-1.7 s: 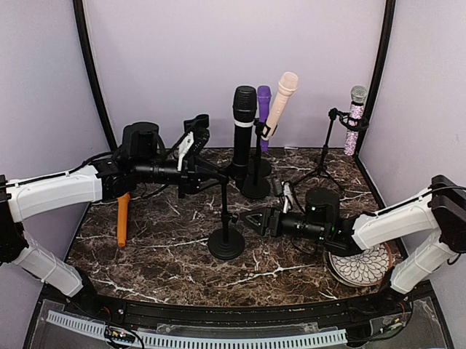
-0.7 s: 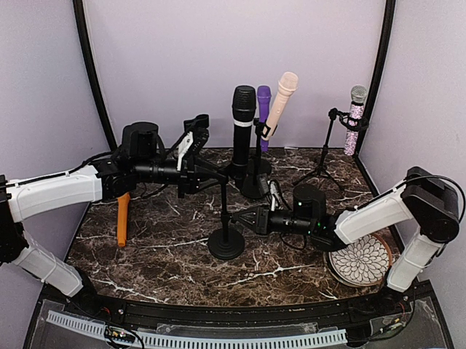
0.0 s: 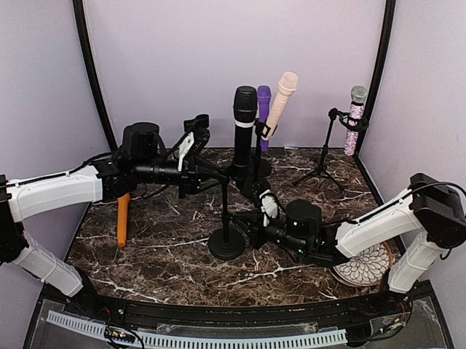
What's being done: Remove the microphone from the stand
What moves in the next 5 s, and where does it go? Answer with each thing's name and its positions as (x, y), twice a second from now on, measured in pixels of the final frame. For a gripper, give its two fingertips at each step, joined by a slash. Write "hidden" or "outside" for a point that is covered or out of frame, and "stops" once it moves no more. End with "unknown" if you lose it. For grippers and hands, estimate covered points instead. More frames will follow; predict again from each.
robot's right gripper: (235, 217)/(236, 216) (241, 215)/(258, 207) (246, 215)/(258, 217) (235, 220)/(245, 225) (234, 214)/(243, 221) (235, 217)/(239, 220) (231, 218)/(235, 218) (226, 221)/(243, 214) (251, 202)/(268, 203) (249, 210)/(263, 213) (238, 205)/(250, 204)

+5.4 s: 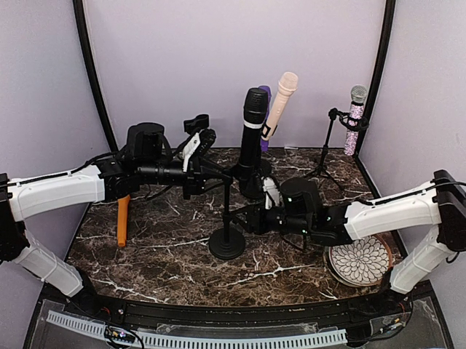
robot's right gripper: (232, 214)/(243, 211) (235, 220)/(241, 218) (234, 218)/(237, 217) (235, 219)/(237, 218) (229, 223)/(242, 216) (253, 200)/(269, 199) (237, 221)/(251, 222) (236, 218)/(242, 218) (234, 215)/(236, 214) stops

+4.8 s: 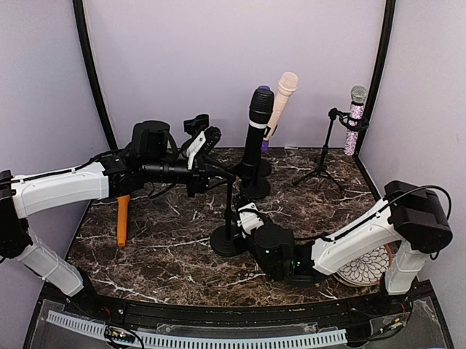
black microphone with white band: (256, 135) (256, 135) (254, 134) (251, 131) (246, 127) (242, 124) stops
robot's left gripper: (230, 173)/(232, 179) (230, 173)/(232, 179) (230, 173)/(232, 179) (228, 171)/(231, 176) (223, 166)/(228, 170) stops
robot's right gripper: (232, 215)/(234, 214) (223, 228)/(238, 215) (246, 211)/(266, 207) (248, 210)/(260, 220) (243, 211)/(252, 224) (235, 205)/(240, 216) (236, 205)/(240, 215) (236, 206)/(239, 213) (236, 206)/(239, 211) (236, 209)/(241, 211) (240, 200)/(248, 211)

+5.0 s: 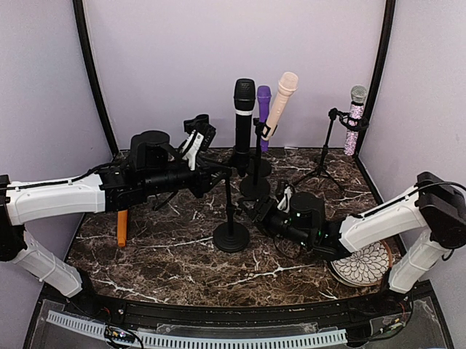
robot's right gripper: (240, 201)/(248, 212) (238, 206)/(242, 211) (237, 206)/(239, 206) (234, 212)/(241, 211) (233, 215)/(240, 213) (231, 214)/(234, 213) (232, 214)/(235, 212) (232, 215)/(234, 212) (234, 215)/(235, 212) (238, 219)/(256, 200) (256, 214)/(270, 221)

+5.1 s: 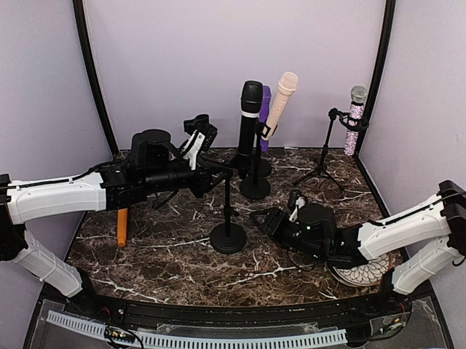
black microphone with white band: (248, 127) (248, 127) (248, 127) (248, 127) (247, 126) (247, 126) (249, 128) (250, 131) (242, 155) (247, 170) (246, 172)
black round-base microphone stand: (228, 214) (228, 214) (228, 214) (228, 214) (228, 214) (228, 214) (230, 215) (230, 217) (229, 227) (229, 232) (229, 232)
robot's left gripper: (226, 168)/(231, 172) (226, 168)/(231, 172) (226, 168)/(231, 172) (225, 168)/(230, 172) (225, 167)/(230, 172) (225, 167)/(230, 172) (227, 169)/(232, 174) (227, 170)/(232, 175) (224, 192)/(228, 198) (227, 204)/(230, 210) (223, 202)/(232, 216)
robot's right gripper: (252, 215)/(263, 225) (234, 206)/(241, 218) (232, 210)/(237, 220) (233, 211)/(235, 216) (233, 212)/(235, 214) (233, 214)/(236, 214) (236, 217)/(239, 215) (236, 218)/(238, 215) (227, 217)/(244, 198) (254, 197)/(279, 183) (260, 183)/(285, 173)

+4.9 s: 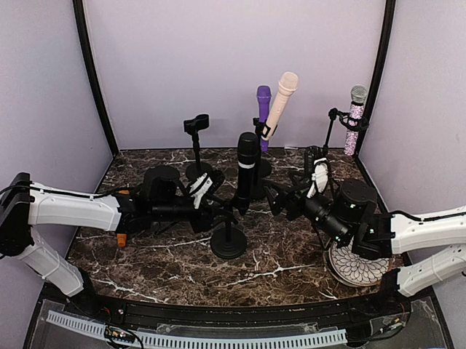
black microphone with white band: (246, 172) (246, 172) (246, 172) (247, 170) (248, 169) (248, 170) (250, 172) (257, 173) (260, 173) (265, 172) (268, 171)
black round-base microphone stand: (229, 232) (229, 232) (229, 232) (229, 232) (227, 231) (229, 233) (231, 232) (235, 231) (237, 230) (239, 230) (240, 230)
robot's left gripper: (224, 204)/(231, 215) (220, 186)/(231, 205) (222, 194)/(228, 213) (229, 199)/(233, 211) (231, 197)/(234, 207) (232, 200)/(233, 206) (234, 202)/(235, 208) (238, 201)/(240, 207) (240, 201)/(241, 207) stops
robot's right gripper: (262, 182)/(288, 173) (249, 167)/(273, 161) (234, 163)/(257, 158) (236, 161)/(250, 158) (239, 161)/(251, 159) (239, 162)/(250, 159) (243, 164)/(254, 160) (251, 165)/(262, 160) (254, 164)/(265, 160) (261, 164)/(273, 160) (264, 163)/(276, 159)

